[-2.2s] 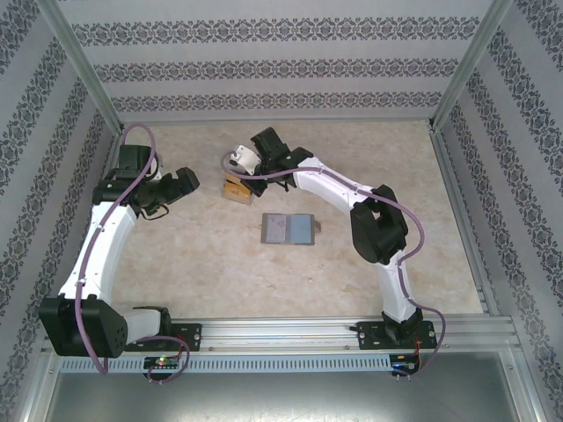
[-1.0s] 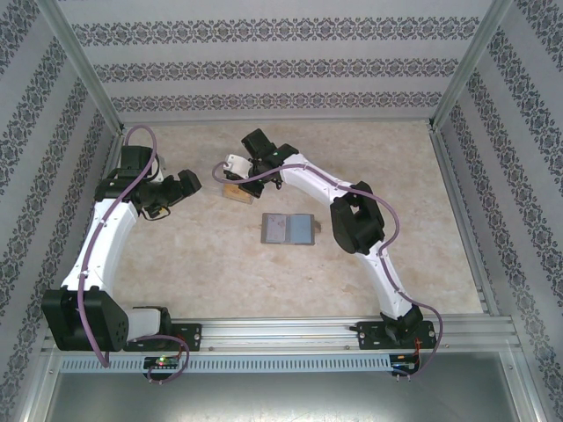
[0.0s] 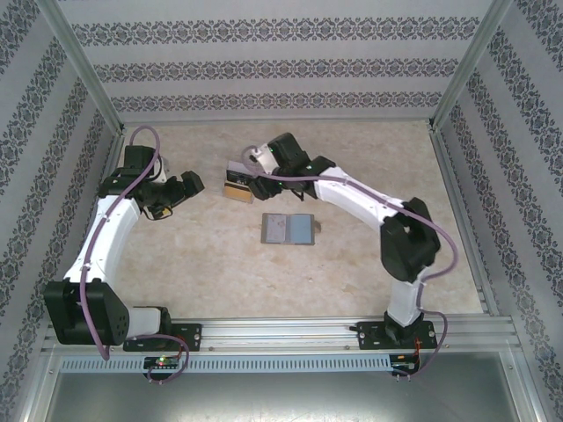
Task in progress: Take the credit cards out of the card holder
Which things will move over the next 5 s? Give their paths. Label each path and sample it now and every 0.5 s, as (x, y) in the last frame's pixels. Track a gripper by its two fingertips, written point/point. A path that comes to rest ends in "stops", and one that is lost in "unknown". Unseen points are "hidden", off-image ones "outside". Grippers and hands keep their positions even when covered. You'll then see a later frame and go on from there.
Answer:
robot's left gripper: (174, 204)/(200, 188) (193, 205)/(216, 189) (223, 212)/(245, 197) (241, 222)/(256, 212) (261, 229)/(268, 225) (270, 221)/(274, 219) (271, 224)/(276, 221) stops
robot's right gripper: (252, 189)/(266, 177) (277, 218)/(295, 213) (279, 229)/(296, 223) (283, 230)/(298, 224) (284, 230)/(296, 225) (284, 230)/(295, 226) (285, 230)/(295, 226) (285, 229)/(295, 225) (285, 229)/(295, 226) (284, 229)/(294, 225) (289, 221)/(305, 216)

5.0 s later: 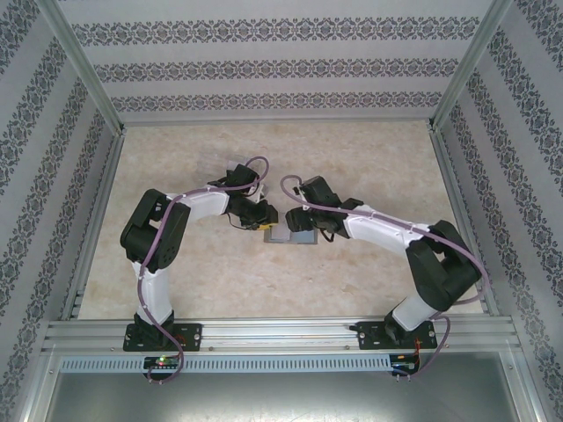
grey card holder wallet: (291, 229) (298, 229) (303, 229) stops
pale pink credit card: (281, 228) (291, 228) (299, 228) (305, 228) stops
black credit card: (279, 228) (285, 230) (289, 231) stops
robot's left gripper: (273, 225)/(279, 223) (286, 228)/(296, 224) (302, 217)/(313, 211) (305, 211)/(313, 207) (295, 219)/(300, 216) (296, 220)/(301, 217) (299, 221)/(304, 218) (298, 225)/(303, 222) (300, 223)/(305, 221) (298, 224)/(303, 221) (293, 222)/(298, 220)
robot's right gripper: (290, 220)/(305, 216) (308, 208)/(326, 207) (315, 204)/(333, 205) (314, 206)/(327, 207) (313, 215)/(319, 216) (310, 221)/(316, 221) stops

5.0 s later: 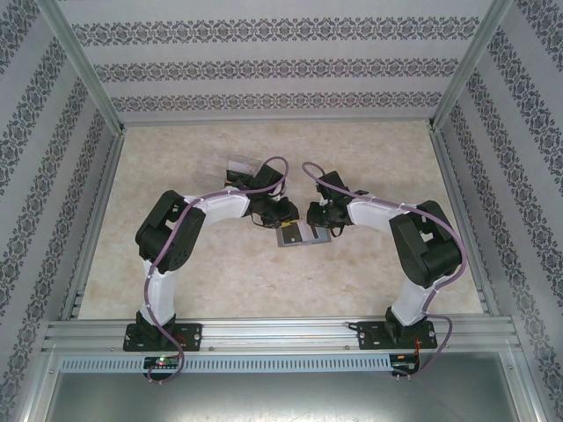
pale pink credit card: (308, 228) (308, 228) (308, 228) (291, 220) (273, 208) (268, 190) (270, 188) (274, 193) (259, 173) (245, 158) (241, 160)
robot's left gripper: (293, 222)/(298, 219) (295, 224)/(301, 222) (299, 223)/(301, 222) (288, 220)/(288, 220) (263, 201)/(263, 201) (259, 184)/(259, 184) (258, 181)/(259, 181) (226, 194)/(240, 181) (169, 210)/(198, 196) (167, 214)/(195, 201) (171, 216)/(198, 202)
robot's right gripper: (309, 220)/(315, 221) (308, 220)/(314, 221) (308, 220)/(314, 221) (308, 219)/(315, 220) (281, 200)/(295, 204) (268, 188)/(276, 196) (270, 188)/(272, 191) (276, 198)/(276, 198) (257, 180)/(257, 180) (242, 158)/(242, 158) (240, 165)/(240, 164)

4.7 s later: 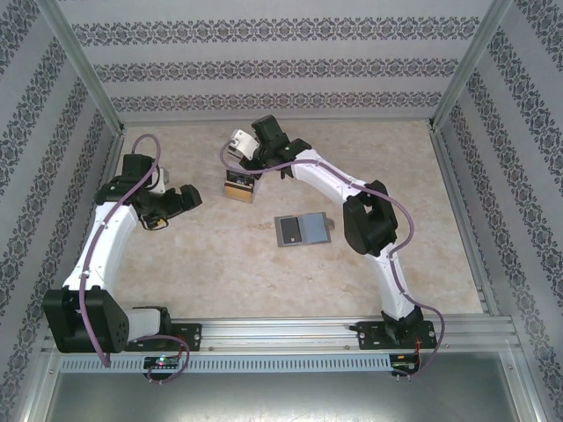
pale pink credit card: (241, 155) (241, 164) (241, 165) stops
robot's left gripper: (169, 215)/(197, 202) (172, 216)/(199, 202) (173, 216)/(199, 202) (174, 216)/(200, 202) (185, 220)/(209, 203) (217, 220)/(240, 205) (260, 226)/(272, 220) (278, 228)/(283, 226) stops
robot's right gripper: (241, 162)/(241, 161) (240, 168)/(241, 168) (241, 168)/(243, 164) (243, 171)/(251, 162) (283, 213)/(298, 211) (292, 225)/(300, 227) (295, 224)/(298, 225) (294, 226)/(297, 227) (292, 226)/(296, 227) stops

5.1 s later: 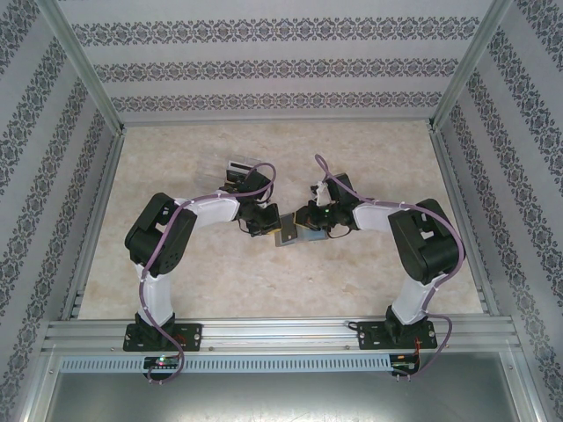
black credit card: (289, 228) (289, 227) (294, 226) (298, 225) (300, 225) (307, 220) (301, 204) (294, 193) (287, 185) (280, 182) (271, 186)
robot's left gripper: (279, 229)/(280, 229) (279, 229)/(280, 229) (279, 230)/(280, 229) (284, 225)/(288, 224) (291, 230)/(291, 229) (290, 230)/(292, 229) (283, 206)/(294, 196) (289, 192)/(291, 187) (286, 179)/(286, 179) (278, 173)/(278, 173) (236, 188)/(248, 172)
robot's right gripper: (292, 222)/(293, 223) (295, 221)/(296, 222) (300, 222)/(301, 222) (303, 220)/(303, 220) (303, 220)/(303, 220) (314, 215)/(314, 215) (309, 201)/(310, 201) (297, 190)/(297, 190) (288, 187)/(290, 190) (283, 184)/(284, 186) (278, 193)/(278, 194)

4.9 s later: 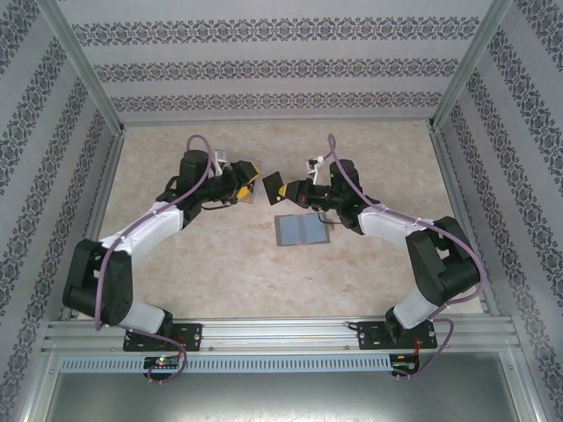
black credit card: (274, 188) (256, 177) (238, 166) (239, 169) (239, 171) (240, 174) (241, 174) hidden hidden hidden (241, 174)
robot's left gripper: (251, 185)/(259, 172) (181, 199)/(206, 181) (155, 205)/(187, 194) (156, 209)/(188, 199) (155, 209)/(188, 199) (155, 209)/(187, 199) (156, 209)/(188, 199) (173, 213)/(201, 200) (207, 216)/(227, 205) (262, 224)/(275, 220) (282, 229)/(289, 226)
robot's right gripper: (279, 193)/(279, 193) (259, 181)/(259, 181) (243, 168)/(243, 168) (242, 177)/(242, 176) (243, 177)/(243, 177) (243, 179)/(245, 175) (247, 181)/(256, 169) (287, 209)/(302, 207) (302, 216)/(315, 216) (305, 221)/(318, 221) (307, 222)/(320, 223)

